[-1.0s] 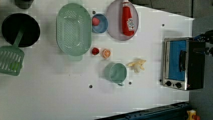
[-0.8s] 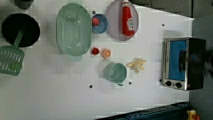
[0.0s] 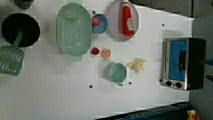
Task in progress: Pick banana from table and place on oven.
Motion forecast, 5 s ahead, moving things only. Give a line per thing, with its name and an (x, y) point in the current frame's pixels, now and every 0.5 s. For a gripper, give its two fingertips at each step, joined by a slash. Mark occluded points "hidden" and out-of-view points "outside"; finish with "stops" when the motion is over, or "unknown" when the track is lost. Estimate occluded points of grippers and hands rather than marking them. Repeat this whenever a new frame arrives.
peeled toy banana: (137, 65) (137, 65) (137, 65) (137, 65) (137, 65) (140, 62) (159, 59) (196, 59) (212, 56) (209, 60) (206, 74)
black two-finger gripper: (199, 62)/(205, 77) (176, 60)/(182, 73) (152, 58)/(159, 69) (136, 58)/(143, 68) (134, 62)/(140, 67) (136, 61)/(141, 65) (155, 57)/(161, 62) outside outside (207, 58)/(212, 63) (204, 70)/(211, 76)

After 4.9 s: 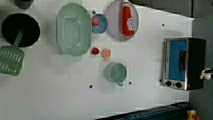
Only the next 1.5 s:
peeled toy banana: (207, 74) (201, 74) stops
black two-finger gripper: (204, 72)/(211, 76) (204, 64)/(212, 75) outside outside

